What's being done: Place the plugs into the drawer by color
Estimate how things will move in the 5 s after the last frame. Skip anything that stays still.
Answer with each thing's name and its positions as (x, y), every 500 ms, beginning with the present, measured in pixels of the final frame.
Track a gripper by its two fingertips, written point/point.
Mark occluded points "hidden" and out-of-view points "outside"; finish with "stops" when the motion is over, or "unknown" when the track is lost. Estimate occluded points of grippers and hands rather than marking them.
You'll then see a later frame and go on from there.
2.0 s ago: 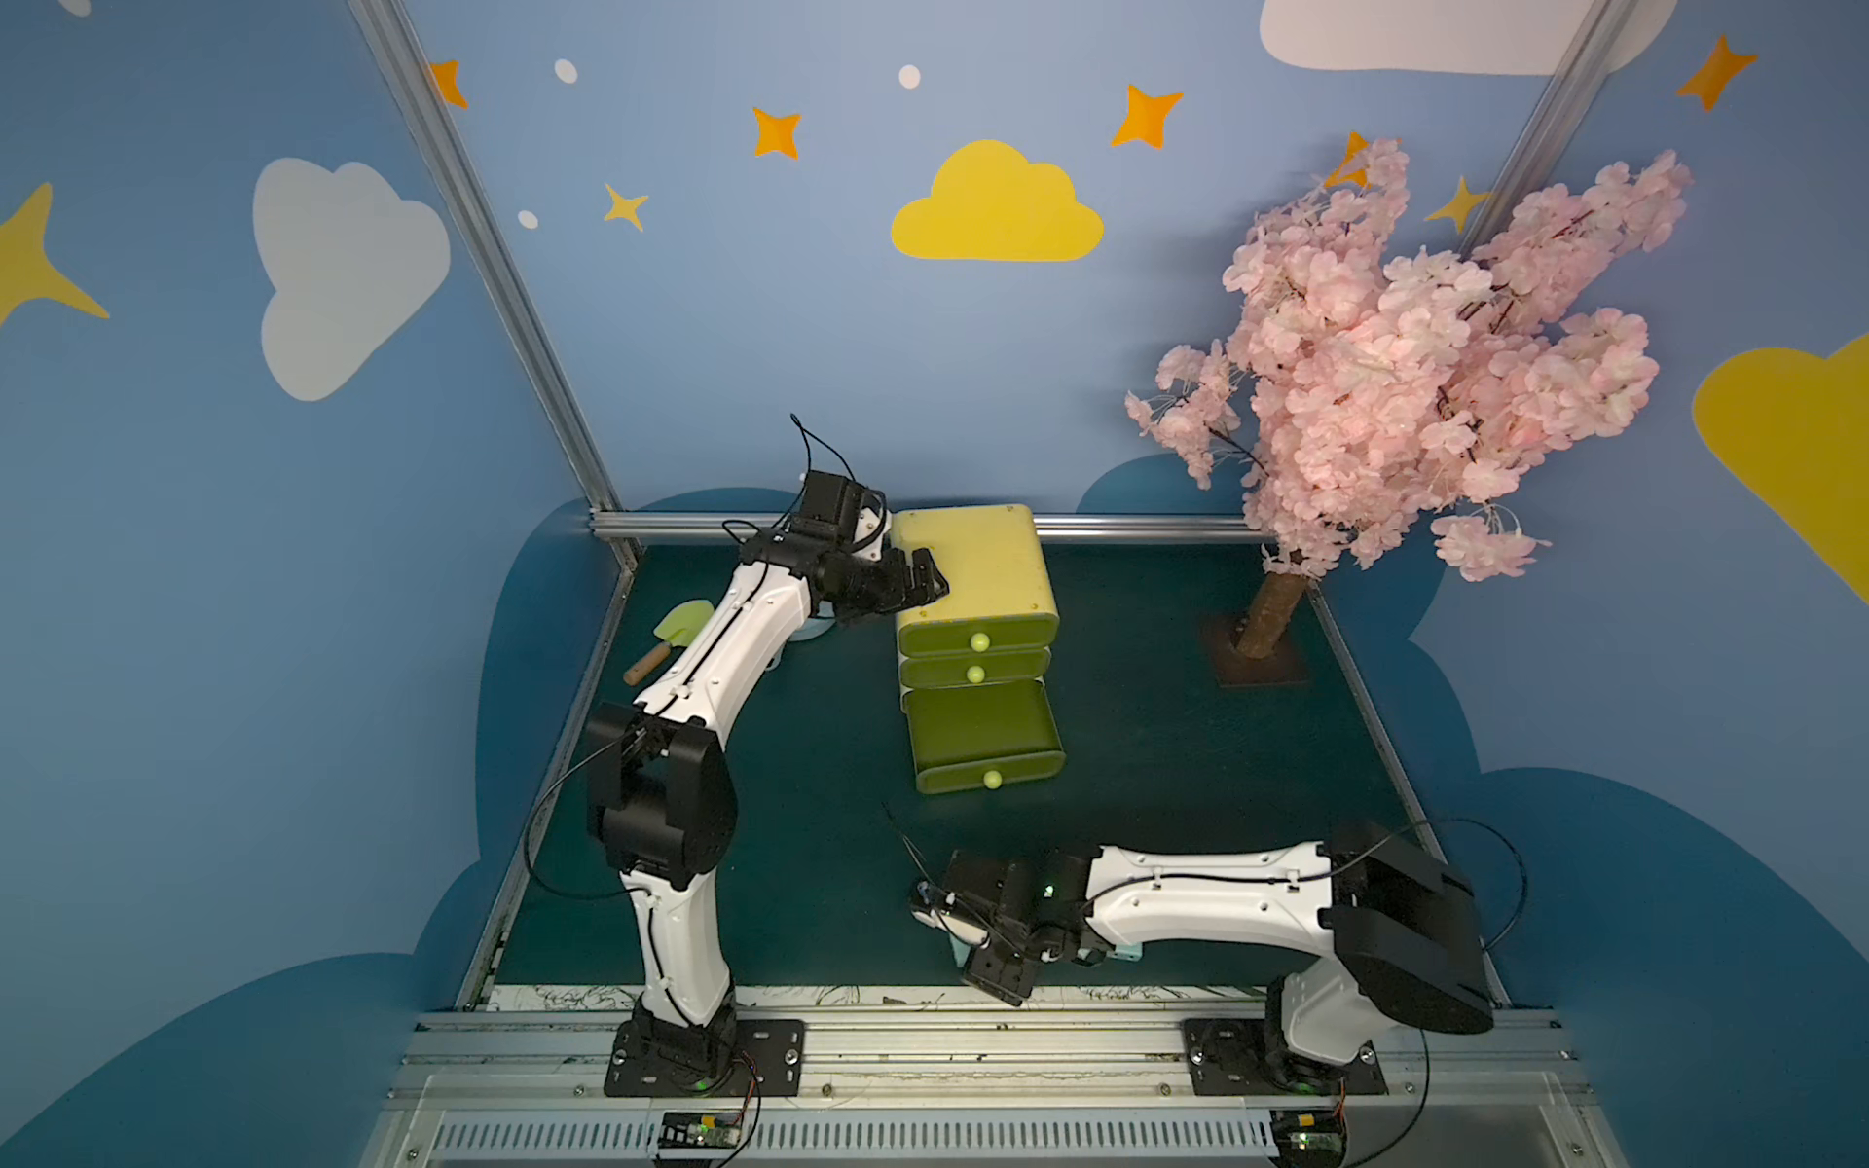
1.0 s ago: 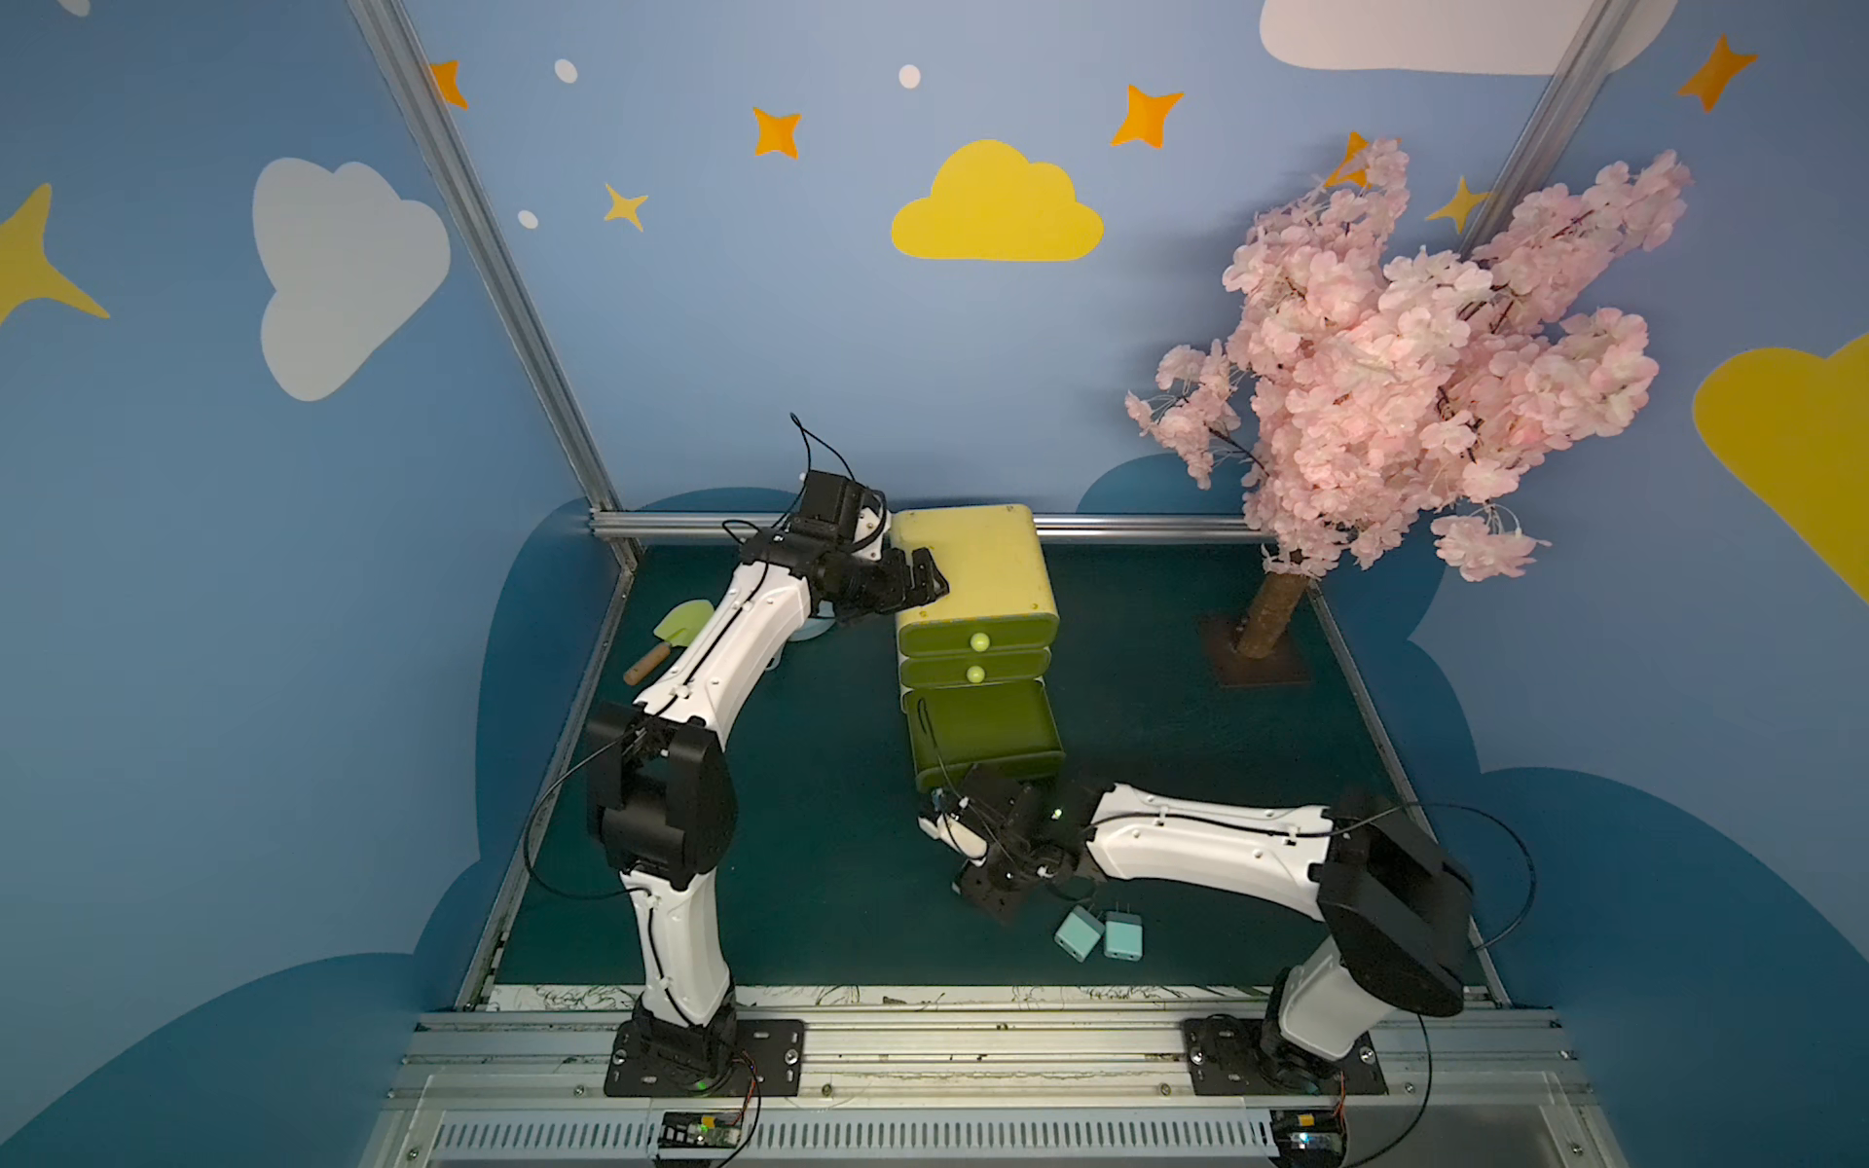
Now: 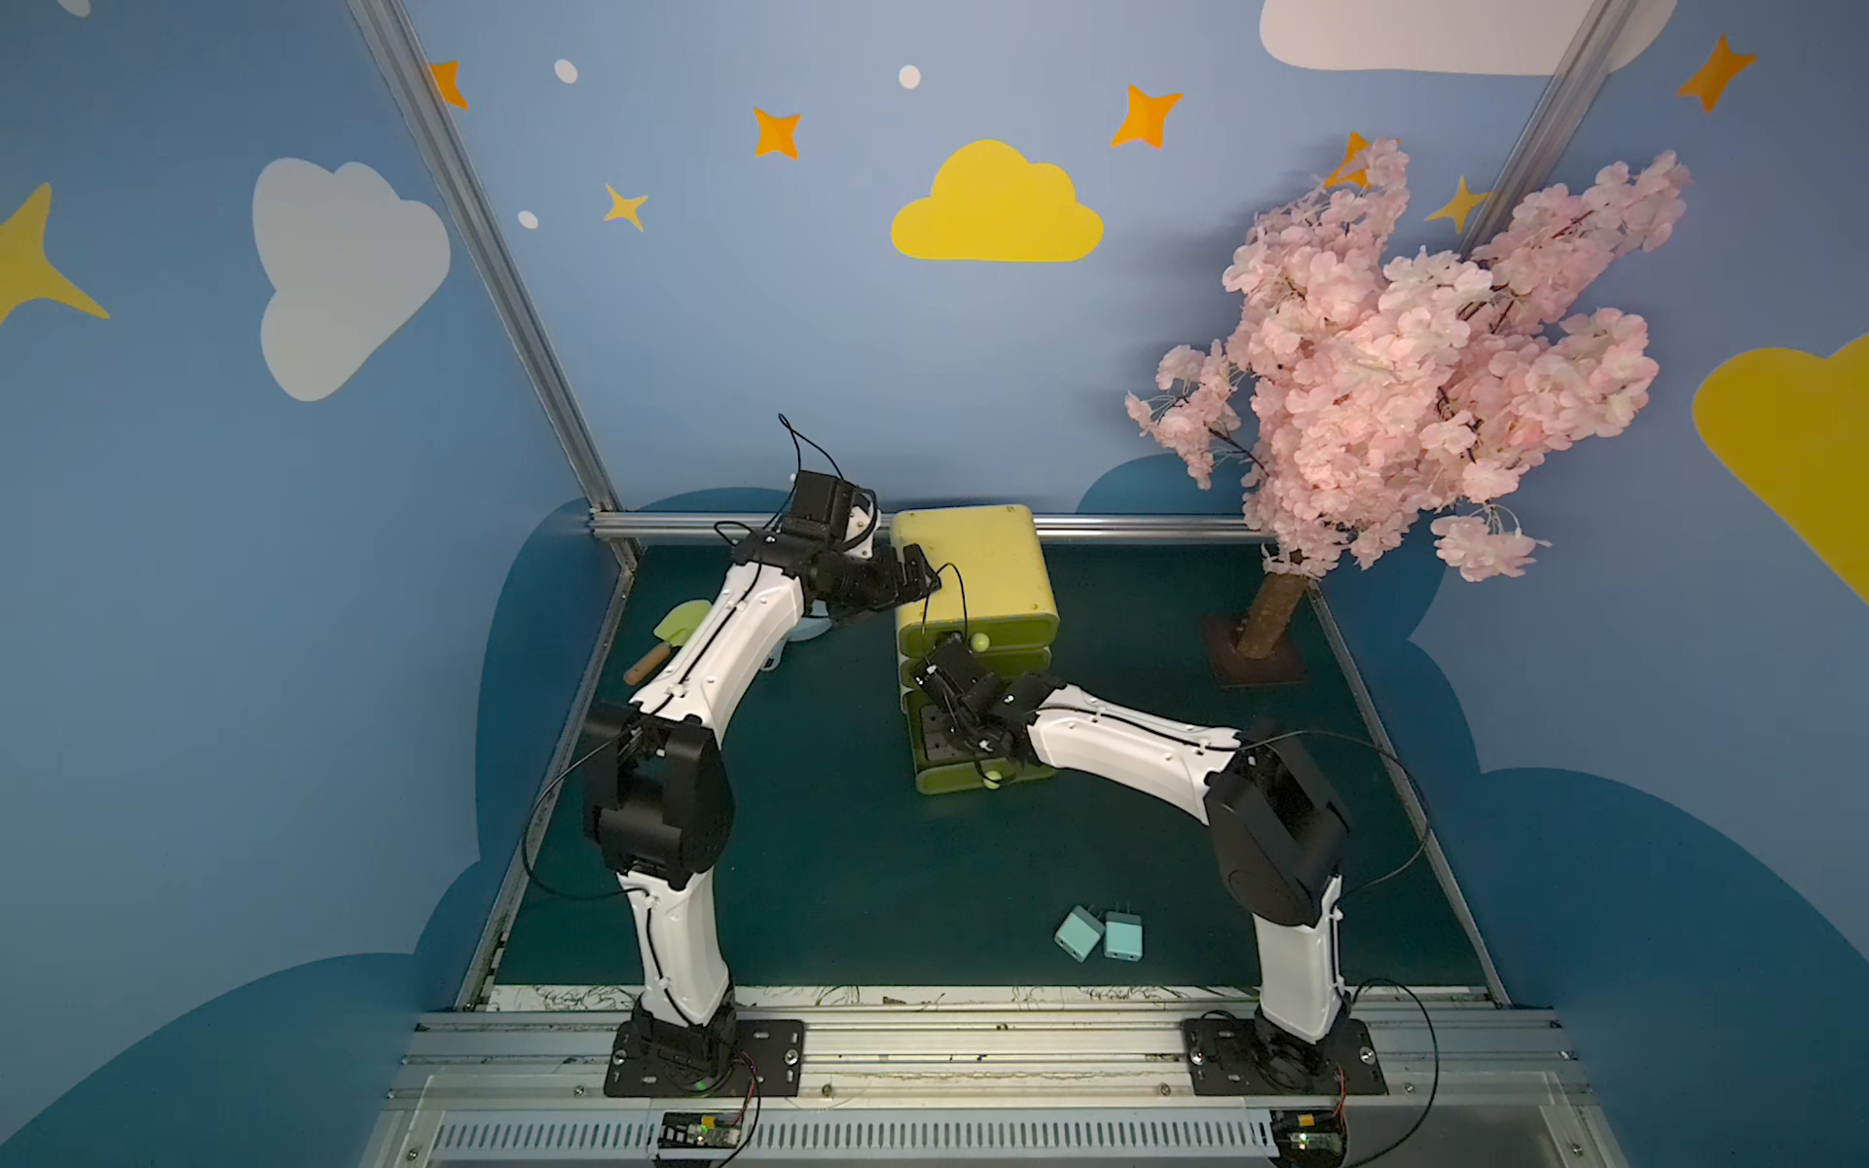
right gripper: (932, 756)/(955, 736) (983, 821)/(1003, 795) (1035, 887)/(1050, 855) (1086, 952)/(1098, 914) (1066, 952)/(1086, 917) (1048, 931)/(1067, 898) (1030, 909)/(1048, 879) (1011, 875)/(1030, 846) (992, 820)/(1013, 794) (972, 765)/(996, 742) (1010, 778)/(1026, 750)

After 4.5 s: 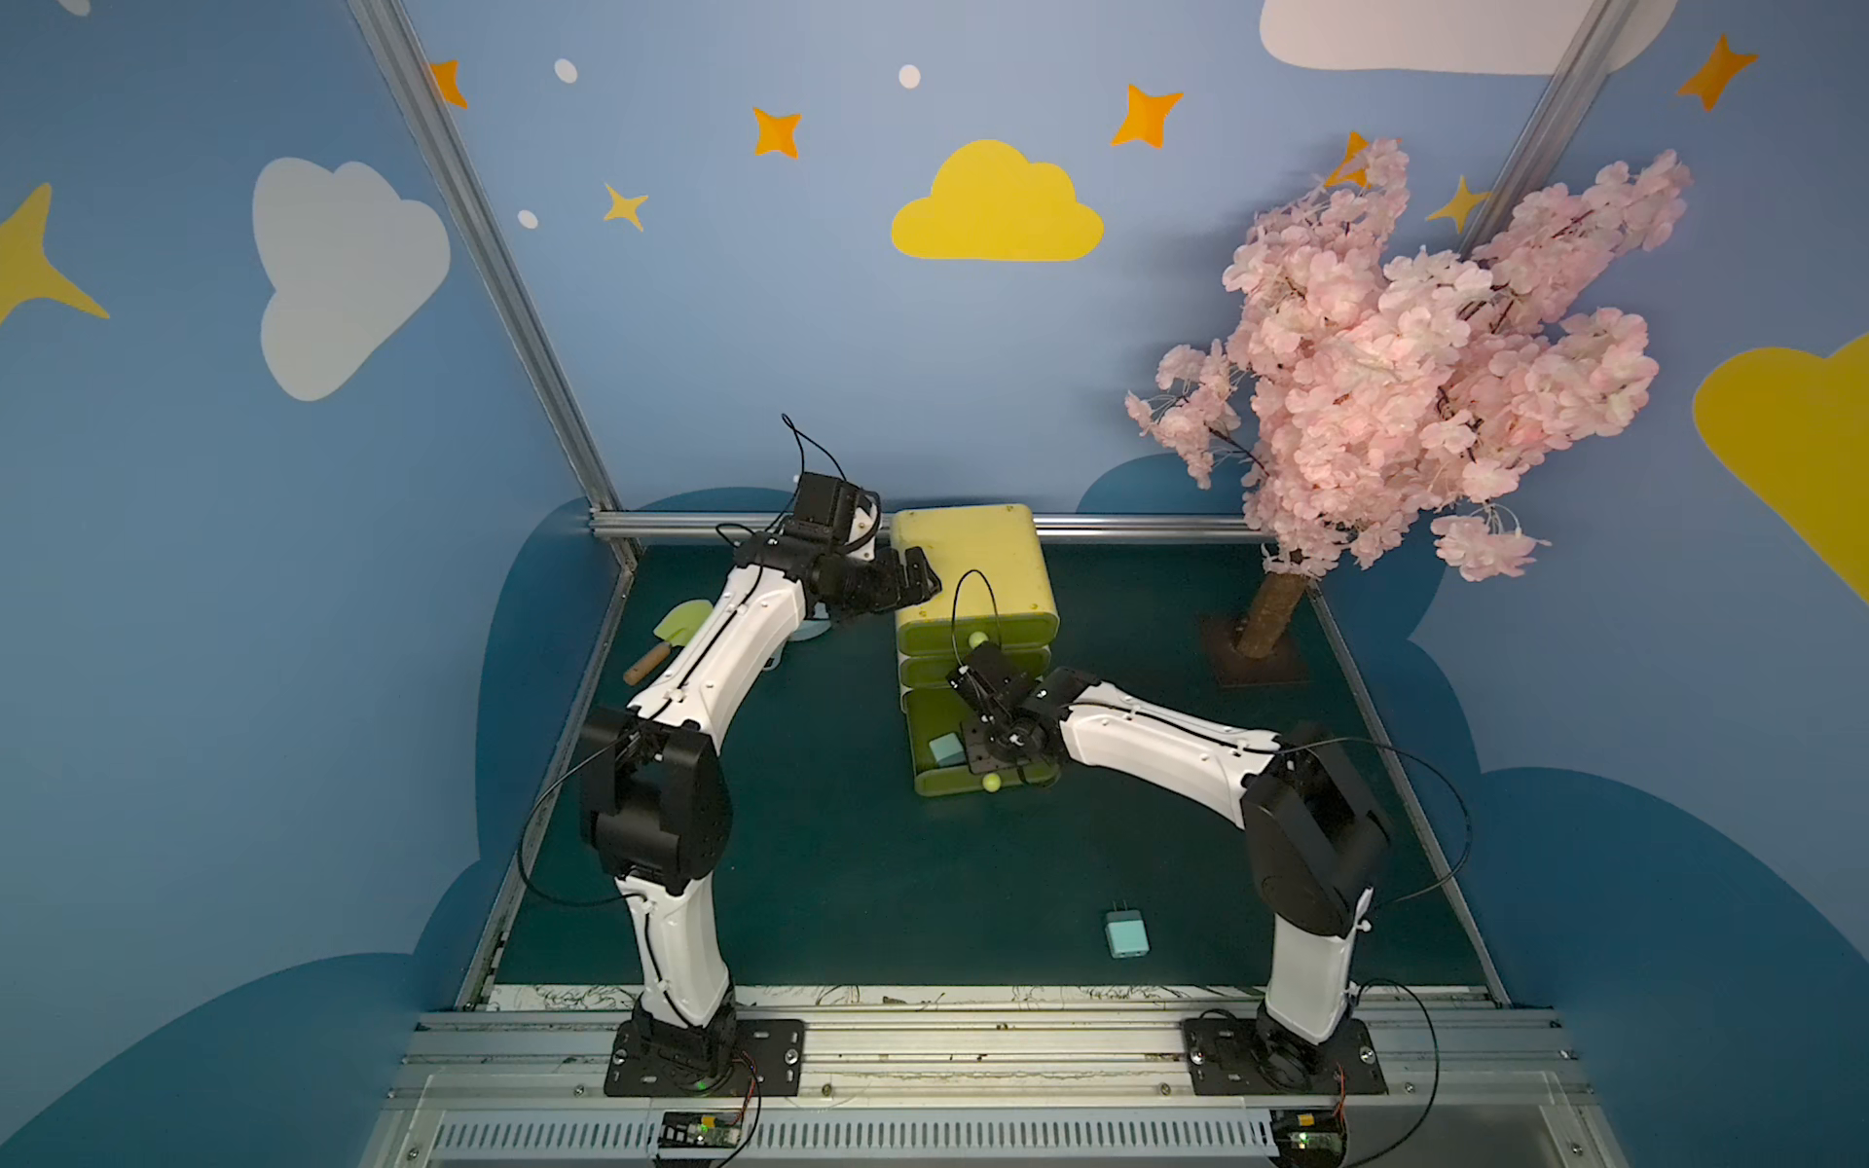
light blue plug: (1127, 934) (1127, 934) (1127, 934) hidden hidden hidden hidden hidden hidden (1025, 756) hidden
right gripper: (972, 765)/(996, 742) (1010, 778)/(1026, 750) (1047, 792)/(1057, 758) (1079, 855)/(1090, 821) (1109, 931)/(1123, 898) (1106, 921)/(1123, 889) (1071, 785)/(1085, 753) (1019, 743)/(1031, 714) (1021, 759)/(1032, 733) (1032, 776)/(1032, 743) (996, 844)/(993, 812)

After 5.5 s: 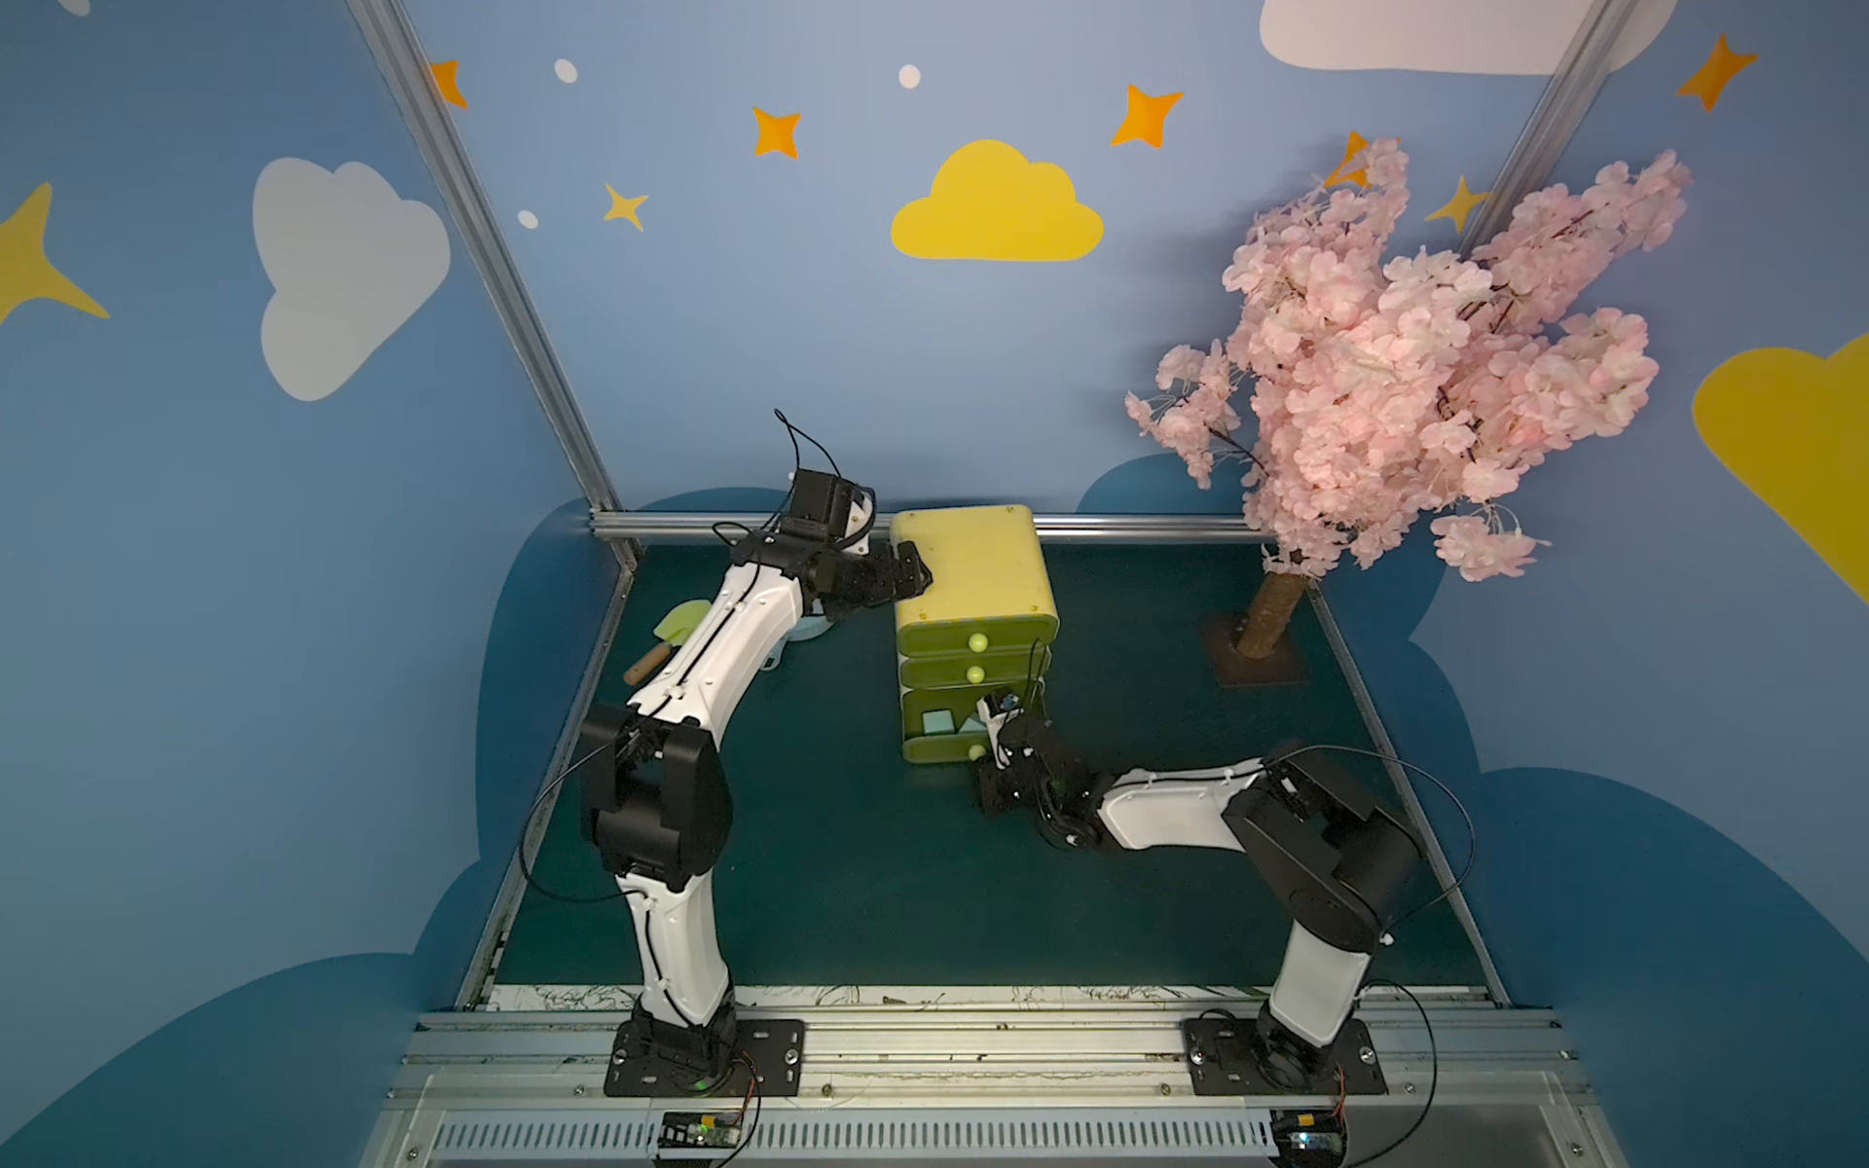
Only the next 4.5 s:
green drawer with knob: (972, 712) (970, 677) stops
left gripper: (929, 584)/(920, 561) (934, 584)/(923, 561) (933, 583)/(922, 562) (922, 579)/(912, 555) (943, 571)/(926, 545) (943, 578)/(926, 551) (900, 663)/(890, 635) (812, 769)/(812, 740) (784, 750)/(783, 721) (794, 759)/(791, 730)
right gripper: (984, 803)/(981, 774) (975, 753)/(981, 727) (982, 732)/(991, 708) (1045, 675)/(1054, 647) (1038, 599)/(1047, 577) (1024, 620)/(1033, 600) (1076, 699)/(1081, 676) (1173, 787)/(1175, 755) (1189, 763)/(1196, 732) (1177, 750)/(1186, 721)

